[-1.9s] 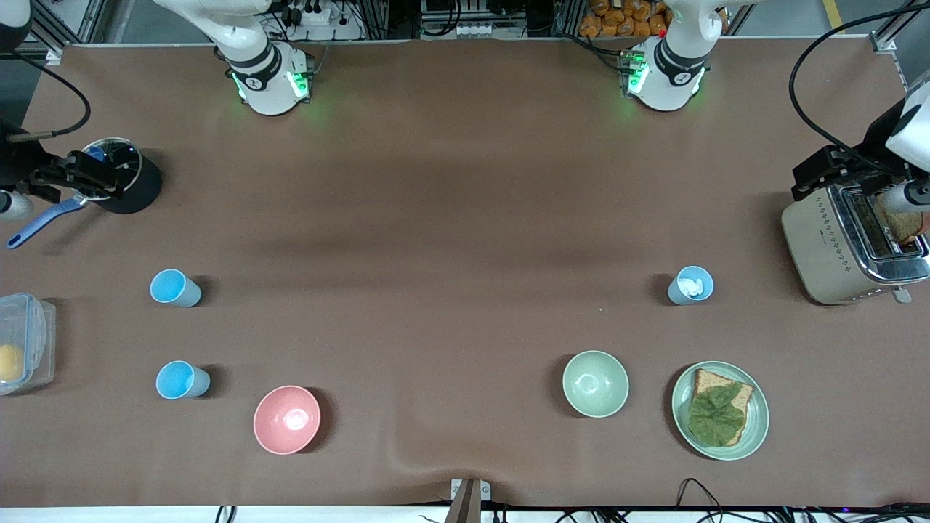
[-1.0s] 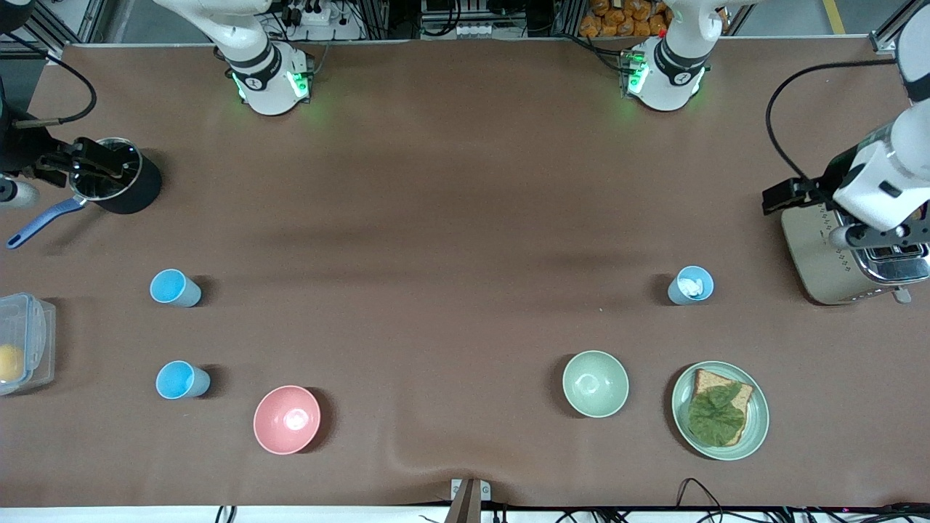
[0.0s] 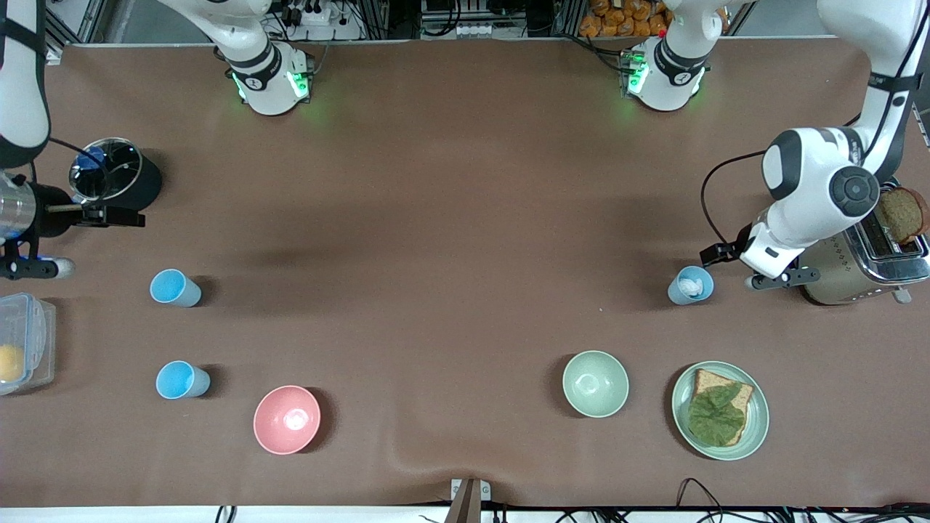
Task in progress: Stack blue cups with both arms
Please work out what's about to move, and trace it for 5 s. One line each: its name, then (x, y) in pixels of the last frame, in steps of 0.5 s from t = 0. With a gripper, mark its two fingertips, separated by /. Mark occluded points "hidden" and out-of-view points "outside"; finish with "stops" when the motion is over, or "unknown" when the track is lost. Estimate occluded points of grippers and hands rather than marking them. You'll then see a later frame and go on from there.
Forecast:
pale blue cup: (690, 285) (690, 287) (687, 291) (682, 296) (674, 293) (646, 285) (598, 271) (523, 249) (447, 227) (431, 223) (431, 223)
bright blue cup: (174, 288) (174, 288) (174, 288) (174, 288) (175, 288) (175, 289) (182, 287) (197, 282) (212, 277) (283, 257) (369, 234)
robot's left gripper: (705, 264)/(744, 259) (698, 275)/(726, 271) (700, 282)/(725, 278) (686, 286)/(710, 282) (680, 291)/(697, 288) (670, 292)/(672, 292) (584, 265)/(586, 264) (459, 214)/(461, 214) (441, 216)/(451, 212) (440, 219)/(476, 204) (541, 210)/(585, 186)
robot's right gripper: (93, 218)/(141, 220) (58, 239)/(105, 241) (95, 261)/(137, 264) (133, 285)/(171, 287) (161, 292)/(197, 293) (172, 292)/(201, 294) (183, 292)/(187, 293) (183, 292)/(186, 292) (217, 283)/(220, 283) (281, 262)/(285, 263) (355, 234)/(358, 236)

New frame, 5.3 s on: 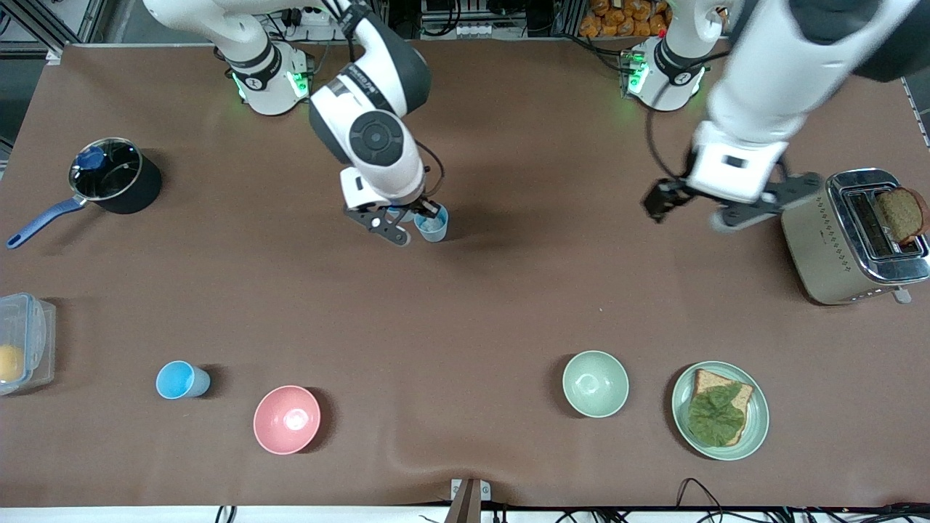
robot's left gripper: (658, 217)/(709, 196) (741, 225)/(799, 212) (773, 222)/(833, 212) (756, 221)/(816, 214) (752, 220)/(810, 213) (755, 208)/(814, 200) (769, 200)/(828, 191) (761, 197)/(821, 189) stops
robot's right gripper: (411, 207)/(414, 209) (438, 200)/(441, 202) (443, 209)/(446, 211) (442, 213)/(445, 215) (439, 215)/(442, 217) (438, 216)/(441, 218) (431, 211)/(449, 223) (421, 208)/(455, 229) (363, 224)/(404, 243) (234, 243)/(282, 253) (116, 219)/(172, 218)

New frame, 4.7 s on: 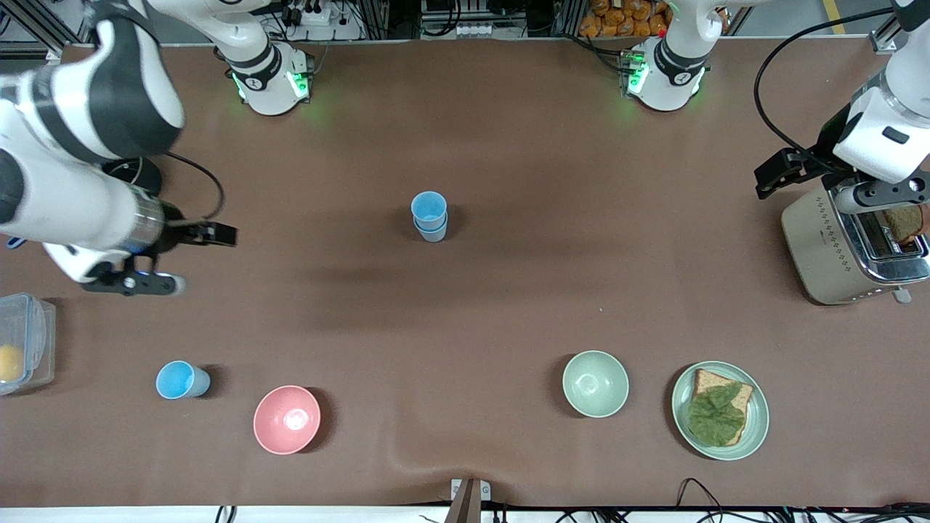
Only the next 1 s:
robot's right gripper: (181, 238)/(233, 241) (77, 199)/(137, 195) (63, 184)/(124, 179)

